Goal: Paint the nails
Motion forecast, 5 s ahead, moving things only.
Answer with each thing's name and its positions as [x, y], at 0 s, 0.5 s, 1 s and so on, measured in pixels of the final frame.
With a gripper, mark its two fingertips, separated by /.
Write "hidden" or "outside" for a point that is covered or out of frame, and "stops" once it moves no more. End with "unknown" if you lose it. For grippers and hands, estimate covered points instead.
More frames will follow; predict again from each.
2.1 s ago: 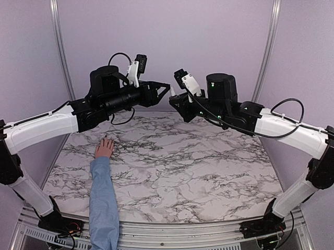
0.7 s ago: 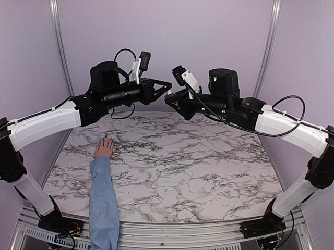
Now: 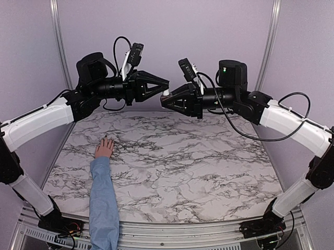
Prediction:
robot's left gripper: [169, 85]/[168, 87] [168, 90]/[166, 92] [163, 82]/[162, 86] [150, 84]/[156, 86] [154, 82]/[162, 84] [161, 87]/[168, 87] [166, 86]/[168, 86] [162, 84]/[164, 85] [162, 85]/[163, 86] [162, 85]/[161, 87] [161, 81]/[158, 88]
robot's right gripper: [162, 104]/[162, 101] [161, 109]/[160, 106] [159, 105]/[159, 102] [164, 101]/[166, 98] [166, 97]/[170, 94] [166, 99]/[170, 96] [164, 99]/[168, 96] [160, 98]/[163, 95] [158, 100]/[159, 97] stops

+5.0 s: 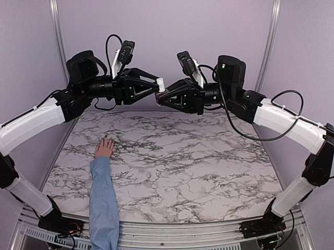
nail polish bottle with white cap: [162, 92] [168, 85] [166, 89] [166, 89] [166, 89] [165, 89] [164, 89] [163, 91] [166, 99] [168, 106] [167, 107]
robot's left gripper: [160, 80]/[157, 87] [148, 69]/[152, 72] [164, 80]/[173, 81] [164, 79]/[166, 79] [165, 79]/[167, 79] [165, 78]/[166, 79] [165, 77]/[166, 78] [164, 78]/[164, 79] [151, 76]/[154, 79] [152, 84]/[153, 91] [165, 98]/[164, 106]
robot's right gripper: [158, 101]/[157, 98] [163, 89]/[165, 86] [163, 94]/[166, 91] [164, 95]/[167, 92] [163, 96]/[166, 92] [161, 95]/[164, 92] [159, 96]/[161, 94] [159, 99]/[160, 96] [163, 107]/[164, 103] [164, 114]/[165, 109] [163, 115]/[164, 111]

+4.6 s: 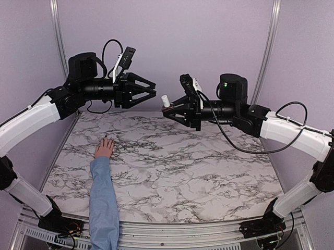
nail polish bottle with white cap: [168, 106] [167, 107] [166, 108] [163, 110] [147, 117] [145, 140] [150, 163] [153, 168] stops
robot's left gripper: [154, 86]/[155, 94] [166, 101]/[166, 109] [166, 102]/[166, 106] [164, 103]/[165, 105] [144, 111]/[146, 112] [143, 135]/[145, 136] [150, 159]/[152, 160] [153, 164]/[155, 166] [149, 166]/[157, 171] [144, 142]/[161, 153] [123, 108]/[142, 109]
robot's right gripper: [164, 114]/[164, 110] [163, 115]/[164, 111] [163, 117]/[163, 112] [162, 117]/[164, 107] [174, 111]/[185, 96] [188, 108]/[203, 98] [193, 109]/[209, 100] [194, 112]/[209, 104] [193, 114]/[208, 105] [193, 106]/[211, 103] [207, 100]/[225, 102]

